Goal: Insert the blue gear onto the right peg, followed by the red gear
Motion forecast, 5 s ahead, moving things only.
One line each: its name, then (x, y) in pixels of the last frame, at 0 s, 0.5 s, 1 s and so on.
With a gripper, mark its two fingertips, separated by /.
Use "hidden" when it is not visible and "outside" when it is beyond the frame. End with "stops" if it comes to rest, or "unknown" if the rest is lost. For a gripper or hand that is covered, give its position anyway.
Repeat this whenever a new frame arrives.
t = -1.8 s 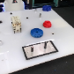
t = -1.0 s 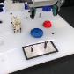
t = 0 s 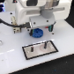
blue gear: (37, 33) (37, 33) (39, 32) (40, 32) (43, 29) (47, 29) (51, 33) (50, 37) (48, 41) (46, 45) (45, 47)
gripper: (25, 36)/(46, 34) (24, 39)/(44, 37) (24, 39)/(43, 37) (28, 38)/(41, 37) (30, 33)/(45, 31) (34, 32)/(51, 30) (37, 36)/(55, 34) (36, 44)/(54, 42) (32, 48)/(50, 46) (32, 53)/(49, 51) (32, 56)/(48, 53)

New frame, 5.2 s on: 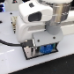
red gear: hidden hidden (47, 24) (47, 24) (47, 24) (47, 24) (47, 24) (48, 24) (50, 23) (53, 20) (53, 17)
gripper: (32, 56)/(48, 53) (29, 48)/(55, 45) (32, 35)/(56, 33) (33, 26)/(54, 24) (37, 22)/(55, 21) (39, 25)/(56, 24) (38, 30)/(55, 28) (38, 30)/(55, 28) (43, 29)/(51, 29) (47, 23)/(55, 22) (46, 19)/(55, 19)

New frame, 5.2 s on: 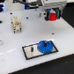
red gear: (53, 17) (51, 20) (54, 26) (53, 32) (51, 38) (50, 42) (50, 41) (50, 41) (48, 42) (47, 43) (46, 45)
gripper: (44, 19)/(54, 18) (42, 21)/(53, 21) (44, 28)/(56, 27) (43, 39)/(56, 37) (40, 46)/(53, 44) (39, 48)/(51, 47) (39, 47)/(52, 45) (38, 45)/(51, 43) (34, 50)/(46, 48) (35, 50)/(47, 48) (30, 53)/(47, 51)

